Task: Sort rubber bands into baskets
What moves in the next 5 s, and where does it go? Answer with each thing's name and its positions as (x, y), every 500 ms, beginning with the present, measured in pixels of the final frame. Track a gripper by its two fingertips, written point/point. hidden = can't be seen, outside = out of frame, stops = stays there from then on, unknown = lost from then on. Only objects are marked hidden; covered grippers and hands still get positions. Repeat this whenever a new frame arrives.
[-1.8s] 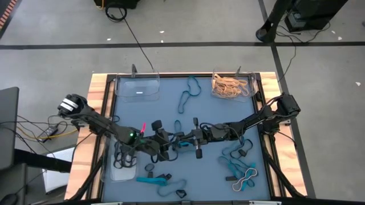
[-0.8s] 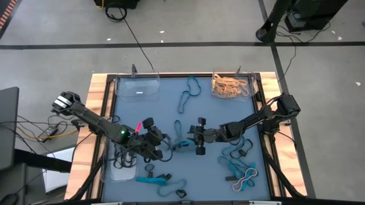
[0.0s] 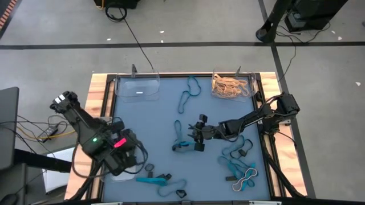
black rubber band: (175, 147) (175, 147) (175, 147) (175, 147) (175, 147) (175, 147) (175, 148) (174, 148) (173, 147) (171, 144) (169, 142)
robot's left gripper: (135, 141)/(135, 142) (122, 148)/(122, 148) (112, 146)/(112, 147) (111, 141)/(115, 149) (128, 136)/(132, 145) (139, 128)/(144, 138) (158, 135)/(160, 144) (163, 137)/(165, 146) (168, 140)/(169, 150) (169, 139)/(171, 148) (170, 140)/(171, 143)
robot's right gripper: (187, 135)/(188, 129) (181, 143)/(181, 136) (178, 150)/(177, 142) (179, 148)/(178, 142) (177, 147)/(177, 142) (175, 148)/(175, 139) (177, 148)/(177, 141) (176, 148)/(176, 144) (175, 143)/(175, 141) (172, 139)/(172, 138) (171, 139)/(172, 138)

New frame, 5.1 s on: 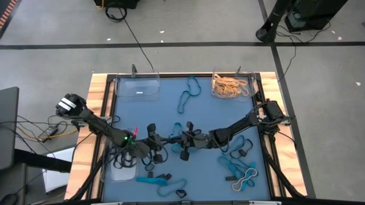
black rubber band: (169, 141) hidden hidden hidden hidden hidden (125, 156) (125, 156) hidden hidden hidden
robot's left gripper: (170, 141)/(171, 142) (168, 140)/(168, 140) (156, 139)/(156, 139) (138, 142)/(138, 142) (123, 152)/(123, 152) (122, 149)/(123, 152) (119, 138)/(122, 146) (124, 133)/(129, 140) (140, 132)/(144, 140) (168, 134)/(170, 143) (182, 135)/(183, 144)
robot's right gripper: (171, 139)/(172, 138) (173, 141)/(174, 135) (182, 139)/(184, 132) (190, 138)/(192, 131) (191, 139)/(192, 132) (195, 134)/(197, 127) (198, 137)/(199, 131) (199, 137)/(200, 132) (196, 136)/(196, 135) (188, 139)/(188, 139) (187, 144)/(187, 144)

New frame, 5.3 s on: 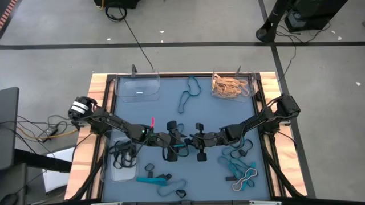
teal rubber band: (185, 148) (185, 148) (185, 148) (185, 148) (186, 149) (186, 166) stops
robot's left gripper: (187, 137)/(187, 147) (188, 138)/(188, 145) (187, 142)/(187, 143) (181, 136)/(181, 136) (167, 139)/(167, 139) (144, 156)/(144, 156) (128, 156)/(129, 158) (122, 151)/(123, 155) (115, 138)/(120, 145) (129, 130)/(133, 137) (133, 126)/(138, 134)
robot's right gripper: (186, 144)/(186, 143) (185, 144)/(185, 143) (185, 144)/(185, 142) (193, 138)/(194, 135) (194, 146)/(194, 144) (190, 165)/(189, 162) (187, 152)/(188, 144) (187, 151)/(188, 140) (186, 148)/(188, 137) (183, 150)/(184, 139) (183, 152)/(184, 141)

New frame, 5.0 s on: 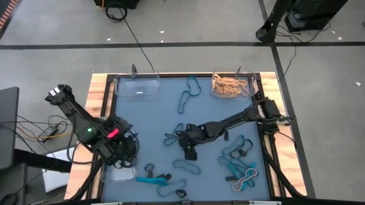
black rubber band: hidden (179, 146) (174, 147) (170, 147) (166, 147) (164, 147) hidden hidden hidden hidden hidden
robot's left gripper: (133, 126)/(138, 134) (146, 132)/(150, 141) (159, 136)/(161, 145) (163, 140)/(165, 150) (166, 141)/(167, 150) (165, 147)/(165, 147) (143, 142)/(143, 143) (118, 157)/(118, 158) (116, 158)/(117, 160) (113, 151)/(116, 163) (123, 151)/(126, 164)
robot's right gripper: (183, 152)/(184, 141) (183, 151)/(184, 145) (177, 147)/(177, 145) (172, 147)/(172, 146) (168, 147)/(168, 146) (167, 148)/(167, 146) (167, 153)/(166, 146) (158, 167)/(155, 157) (154, 173)/(151, 163) (153, 171)/(151, 162) (151, 167)/(151, 167)

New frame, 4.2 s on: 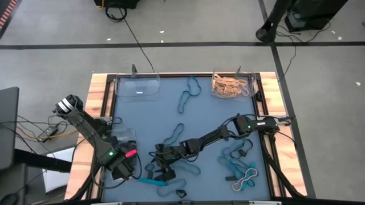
black rubber band: (149, 167) (149, 164) (148, 160) (148, 157) (149, 154) (150, 154) hidden hidden hidden hidden hidden
robot's left gripper: (115, 156)/(117, 162) (115, 151)/(118, 164) (128, 149)/(131, 162) (139, 145)/(141, 158) (147, 148)/(147, 161) (147, 156)/(147, 157) (128, 158)/(128, 158) (117, 164)/(118, 164) (114, 157)/(118, 165) (124, 155)/(128, 165) (144, 154)/(146, 165)
robot's right gripper: (154, 172)/(151, 163) (153, 169)/(151, 163) (152, 165)/(152, 165) (152, 155)/(152, 155) (152, 152)/(152, 152) (151, 153)/(151, 152) (155, 160)/(154, 152) (160, 161)/(159, 150) (162, 161)/(161, 151) (167, 175)/(162, 166) (167, 179)/(163, 171)

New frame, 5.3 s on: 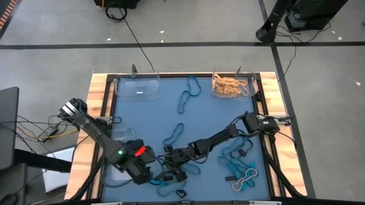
robot's left gripper: (149, 157)/(151, 167) (150, 166)/(155, 175) (147, 171)/(152, 178) (151, 176)/(152, 176) (151, 171)/(152, 172) (152, 168)/(155, 176) (154, 170)/(154, 170) (143, 153)/(143, 153) (124, 147)/(124, 147) (119, 150)/(121, 152) (121, 143)/(125, 149)

